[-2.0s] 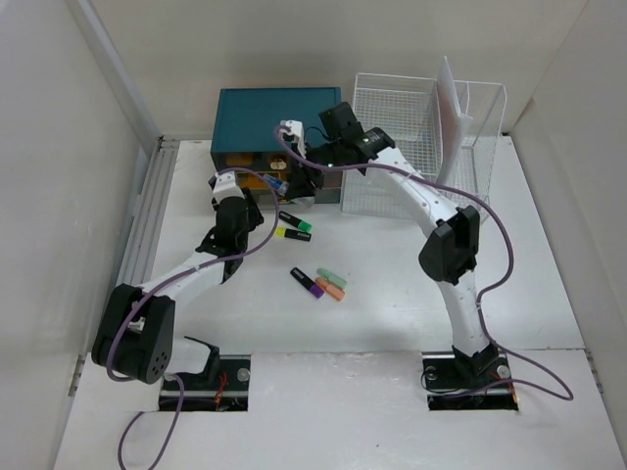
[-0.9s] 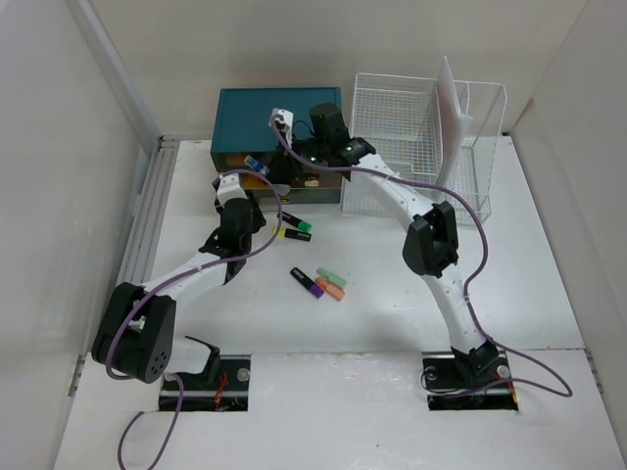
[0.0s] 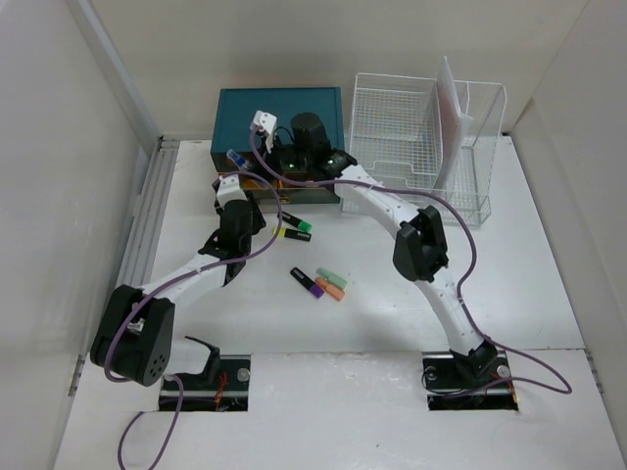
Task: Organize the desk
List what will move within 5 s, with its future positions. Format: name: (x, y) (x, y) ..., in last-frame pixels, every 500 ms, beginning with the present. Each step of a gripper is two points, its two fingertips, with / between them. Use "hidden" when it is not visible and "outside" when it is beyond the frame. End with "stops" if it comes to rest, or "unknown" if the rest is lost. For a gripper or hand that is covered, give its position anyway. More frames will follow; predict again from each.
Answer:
clear bottle with blue cap: (251, 167) (250, 169) (257, 191) (257, 195) (256, 194) (256, 194) (256, 194) (255, 194) (254, 193) hidden hidden
small amber drawer: (249, 190) (249, 190) (249, 190) (250, 188) (250, 188) (250, 188) (250, 188) (250, 188) (250, 187) (251, 183) (252, 177)
robot's left gripper: (243, 211)/(255, 208) (243, 211)/(255, 208) (243, 212)/(256, 209) (244, 210)/(256, 207) (244, 210)/(256, 206) (244, 210)/(256, 206) (244, 210)/(256, 206) (244, 209)/(256, 206) (244, 209)/(256, 206) (245, 201)/(257, 197) (247, 185)/(258, 182)
robot's right gripper: (244, 175)/(247, 167) (244, 179)/(248, 168) (260, 196)/(265, 183) (259, 182)/(264, 168) (274, 181)/(274, 181) (281, 172)/(281, 172) (283, 187)/(283, 187) (282, 192)/(282, 192) (277, 188)/(277, 188) (305, 195)/(305, 195) (334, 206)/(334, 206)

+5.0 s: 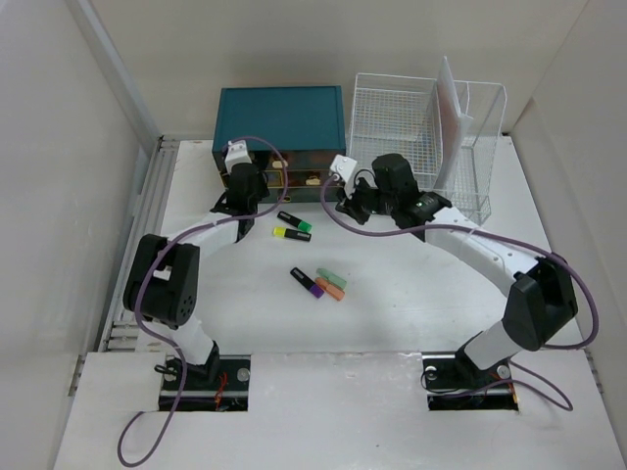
black highlighter with green cap: (295, 221) (295, 221) (295, 221) (295, 221) (295, 221) (295, 221) hidden hidden hidden (291, 229) (284, 242)
black highlighter with yellow cap: (293, 234) (293, 234) (293, 234) (293, 234) hidden hidden (293, 234) (293, 234) (292, 234) (291, 238) (284, 252)
robot's left gripper: (247, 184)/(259, 181) (243, 211)/(273, 204) (238, 227)/(268, 216) (212, 237)/(239, 218) (196, 249)/(216, 222) (192, 254)/(210, 226) (195, 254)/(214, 228) (197, 252)/(217, 227) stops
robot's right gripper: (335, 207)/(335, 207) (330, 230)/(334, 217) (318, 277)/(318, 263) (301, 284)/(304, 267) (295, 280)/(301, 263) (288, 265)/(295, 247) (295, 218)/(295, 218) (299, 210)/(299, 210) (294, 214)/(294, 214) (290, 219)/(290, 219) (295, 238)/(295, 238)

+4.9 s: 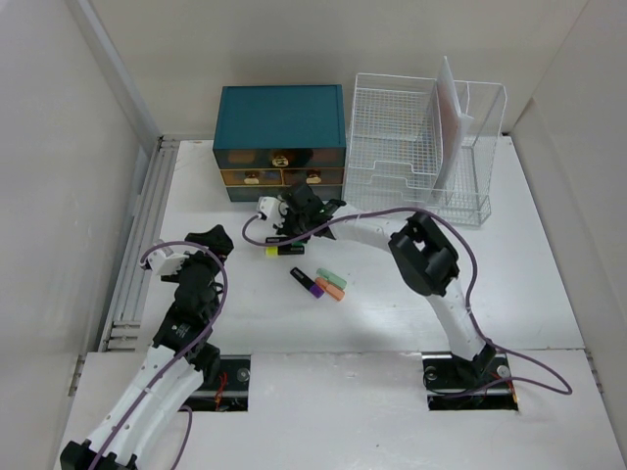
black highlighter with yellow cap: (285, 251) (276, 258) stops
robot's left gripper: (198, 251)/(218, 226) (198, 251)/(218, 226) (205, 245)/(226, 223) (244, 219)/(263, 209) (289, 200)/(299, 192) (304, 195)/(311, 185) (304, 189)/(311, 178) (305, 185)/(311, 174) (308, 183)/(313, 173) (312, 178)/(315, 172) (312, 178)/(315, 173)
robot's right gripper: (293, 235)/(293, 235) (295, 261)/(295, 261) (304, 221)/(312, 206) (335, 234)/(344, 214) (377, 195)/(392, 180) (373, 205)/(385, 190) (371, 207)/(382, 192) (369, 209)/(380, 194) (368, 213)/(379, 198) (368, 213)/(379, 198) (365, 217)/(376, 200)

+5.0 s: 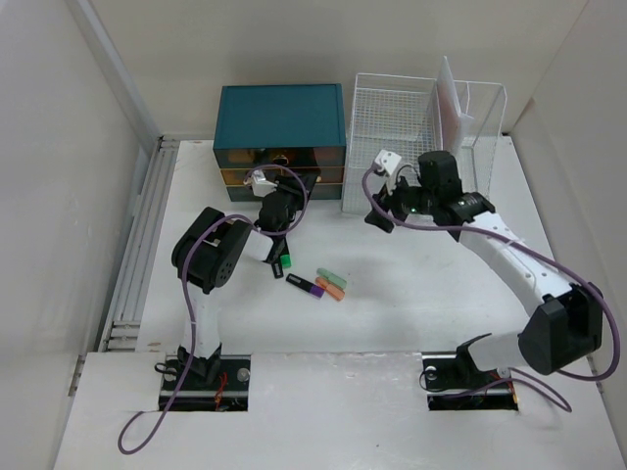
small reddish translucent drawer: (313, 176) (312, 182) (309, 189) stops
mint green mini highlighter: (332, 278) (332, 278) (332, 278) (332, 278) (333, 279) (333, 280) hidden hidden hidden (316, 195) (316, 195)
robot's left gripper: (312, 179)/(314, 173) (311, 192)/(313, 187) (306, 203)/(308, 198) stops
robot's right gripper: (364, 219)/(374, 202) (345, 262)/(350, 239) (328, 282)/(335, 261) (324, 280)/(335, 261) (324, 276)/(333, 262) (319, 282)/(327, 270) (322, 277)/(326, 272) (319, 217)/(324, 211) (312, 179)/(316, 174) (305, 175)/(311, 168) (309, 185)/(316, 173)

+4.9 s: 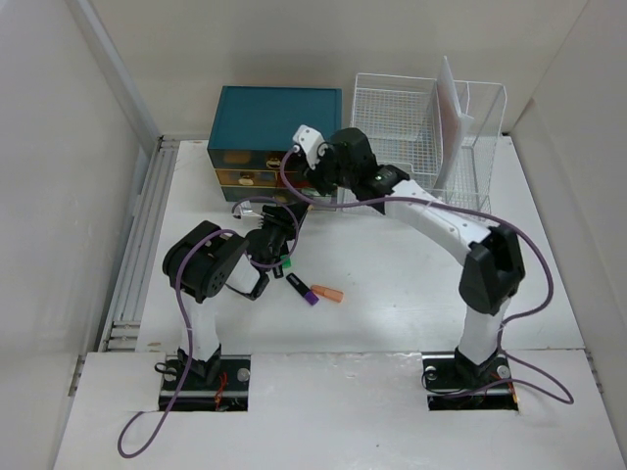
robot's right gripper: (306, 180)/(313, 168) (333, 282)/(335, 269) (324, 290)/(328, 276) (318, 297)/(323, 283) (319, 298)/(325, 285) (318, 294)/(320, 288) (319, 267)/(322, 261) (315, 197)/(319, 190) (310, 179)/(314, 174) (306, 179)/(312, 171) (313, 182)/(319, 172)

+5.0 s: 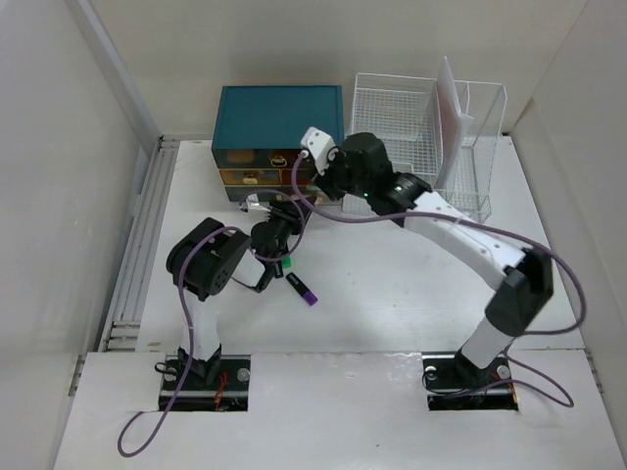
robot's left gripper: (313, 202)/(314, 198) (315, 193)/(316, 188) (312, 187)/(314, 182) (312, 180)/(314, 175) (302, 189)/(309, 175) (290, 221)/(298, 206) (275, 213)/(280, 198) (277, 204)/(280, 192) (281, 198)/(284, 190) (282, 197)/(283, 192) (280, 214)/(281, 208)
robot's right gripper: (314, 180)/(320, 170) (331, 181)/(338, 172) (340, 183)/(347, 174) (345, 184)/(352, 175) (345, 188)/(352, 180) (346, 188)/(352, 180) (345, 189)/(352, 180) (345, 192)/(351, 184) (344, 193)/(350, 185) (342, 197)/(348, 187) (321, 245)/(325, 233)

